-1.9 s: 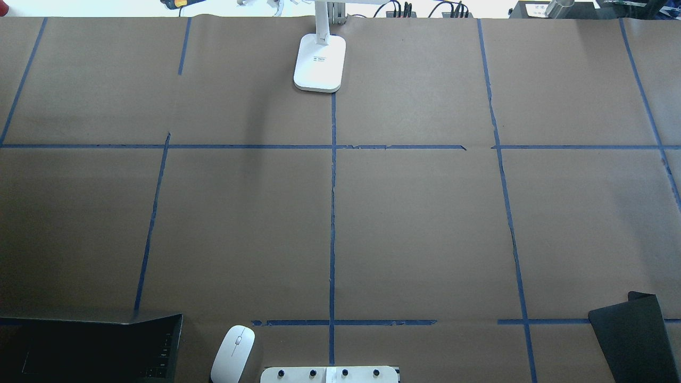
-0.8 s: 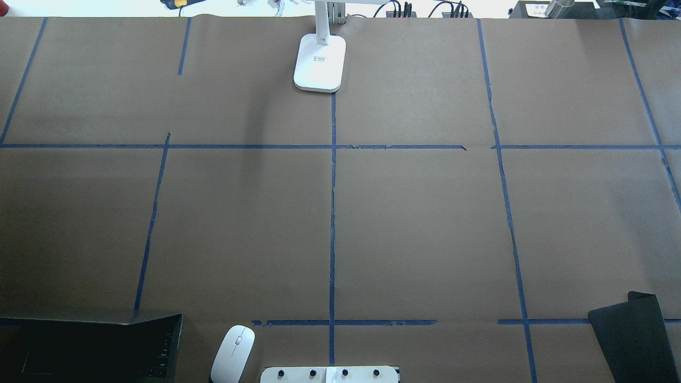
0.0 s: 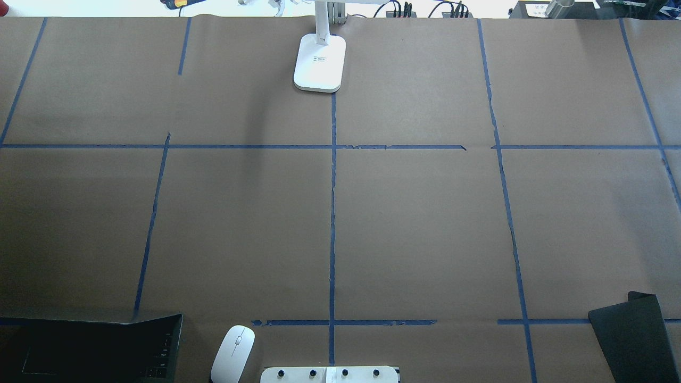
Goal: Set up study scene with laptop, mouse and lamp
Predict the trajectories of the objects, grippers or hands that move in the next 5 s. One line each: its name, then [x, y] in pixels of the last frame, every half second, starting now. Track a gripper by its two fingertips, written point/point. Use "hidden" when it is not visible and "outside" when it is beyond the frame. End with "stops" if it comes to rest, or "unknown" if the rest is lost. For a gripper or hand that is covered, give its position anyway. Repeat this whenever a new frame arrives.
grey open laptop: [92, 360] [92, 360] [92, 360] [92, 360] [92, 360] [92, 360] [92, 360] [92, 360] [92, 360] [93, 355] [101, 330]
robot's left gripper: outside outside outside/[57, 249] [14, 307]/[66, 264] [8, 326]/[57, 275] outside/[46, 289] [2, 343]/[49, 290] [15, 349]/[56, 296] [36, 342]/[60, 308] [57, 313]/[59, 309] [56, 263]/[57, 259]

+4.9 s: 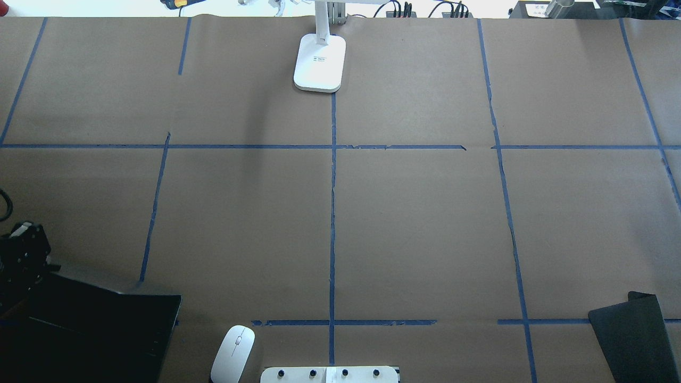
grey open laptop: [97, 336] [134, 295] [203, 240] [262, 204] [302, 178] [317, 168] [319, 163] [319, 148] [319, 139] stops
robot's left gripper: [54, 273]/[55, 270] [96, 219]/[97, 216] [175, 175]/[176, 172] [250, 144]/[250, 141] [303, 120]/[303, 118] [318, 113]/[318, 110] [320, 110]/[320, 108] [322, 96]/[322, 93] [321, 85]/[323, 60] [323, 81]/[327, 48] [311, 102]/[317, 67]

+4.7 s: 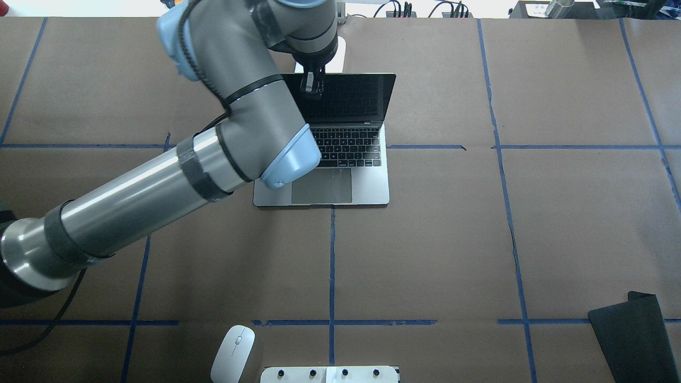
black mouse pad: [635, 343] [635, 343] [635, 343] [635, 343] [634, 342] [630, 342] [626, 342] [611, 332] [558, 289] [496, 238] [455, 204]
robot's left gripper: [318, 91]/[324, 58] [307, 111]/[315, 75] [288, 157]/[307, 113] [269, 216]/[298, 171] [264, 259]/[296, 216] [265, 262]/[297, 219] [265, 262]/[297, 219] [265, 262]/[297, 219] [264, 260]/[296, 217] [257, 268]/[291, 227] [226, 308]/[271, 282]
robot's right gripper: outside outside [680, 238]/outside [661, 272]/outside [647, 288]/outside [637, 303]/[671, 308] [641, 310]/[654, 311] [628, 302]/[628, 302] [571, 255]/[572, 255] [507, 197]/[508, 197] [467, 168]/[468, 168]

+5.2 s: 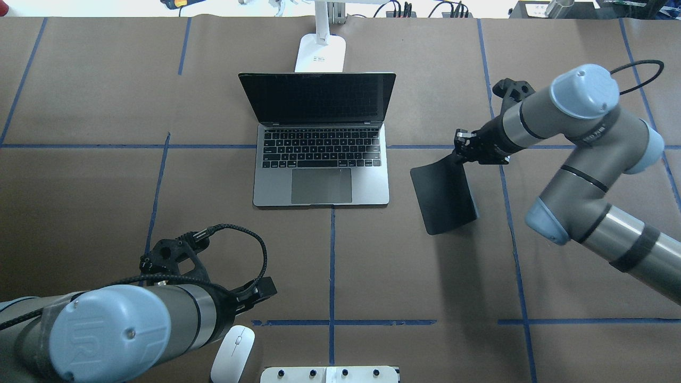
white computer mouse: [233, 354] [233, 354] [233, 354] [233, 354] [233, 354] [233, 354] [233, 354] [233, 354] [233, 354] [233, 354] [252, 338]
black mouse pad: [445, 195] [428, 173] stops
robot's left gripper: [218, 320]/[265, 297] [219, 329]/[267, 308] [215, 335]/[266, 324] [202, 337]/[251, 345] [197, 342]/[241, 361] [201, 344]/[241, 367] [207, 344]/[245, 366] [210, 345]/[248, 366] [212, 346]/[248, 366] [216, 348]/[246, 364] [222, 349]/[248, 363]
robot's right gripper: [454, 156]/[455, 156] [445, 140]/[445, 140] [439, 137]/[449, 142] [432, 125]/[462, 141] [456, 112]/[487, 133] [464, 113]/[495, 133] stops

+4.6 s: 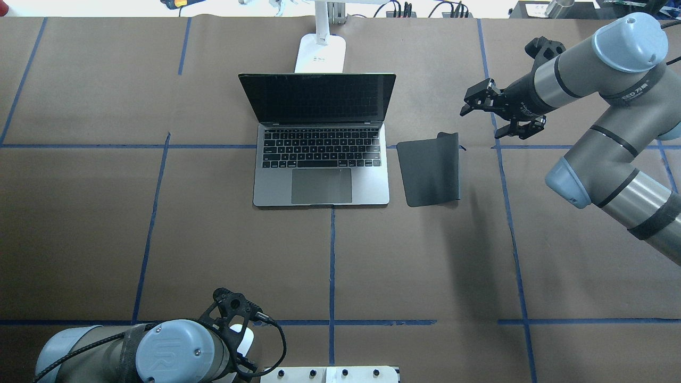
white computer mouse: [233, 354] [255, 336] [276, 317] [301, 296] [342, 267] [401, 233] [423, 207] [443, 181] [435, 163] [429, 162] [428, 162]
robot's left gripper: [217, 348]/[245, 364] [224, 347]/[249, 362] [249, 322]/[277, 336] [293, 285]/[322, 297] [344, 248]/[374, 257] [396, 228]/[426, 233] [430, 204]/[458, 205] [433, 184]/[461, 183] [421, 163]/[447, 161] [415, 163]/[440, 161] [413, 163]/[450, 159]
robot's right gripper: [464, 113]/[495, 134] [464, 112]/[496, 133] [499, 105]/[530, 128] [551, 108]/[582, 130] [582, 120]/[615, 140] [594, 126]/[627, 144] [596, 129]/[630, 147] stops

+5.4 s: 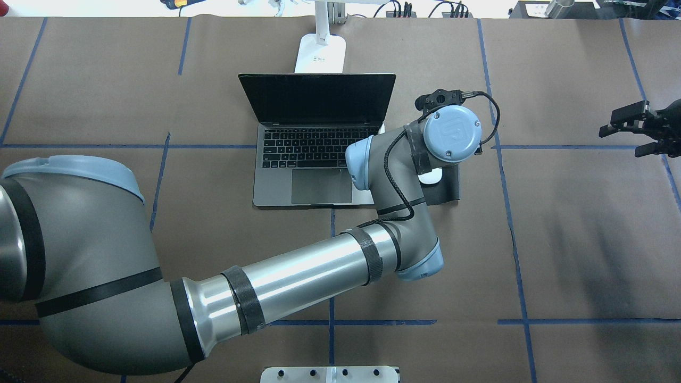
robot's left gripper: [423, 160]/[463, 155] [436, 158]/[478, 153] [415, 161]/[459, 157] [340, 174]/[384, 178] [271, 178]/[315, 185] [187, 176]/[230, 190] [64, 151]/[104, 170] outside outside outside outside
robot's right gripper: [601, 133]/[634, 151] [606, 134]/[640, 152] [632, 134]/[666, 150] [646, 136]/[680, 151] [664, 146]/outside outside outside outside outside outside outside

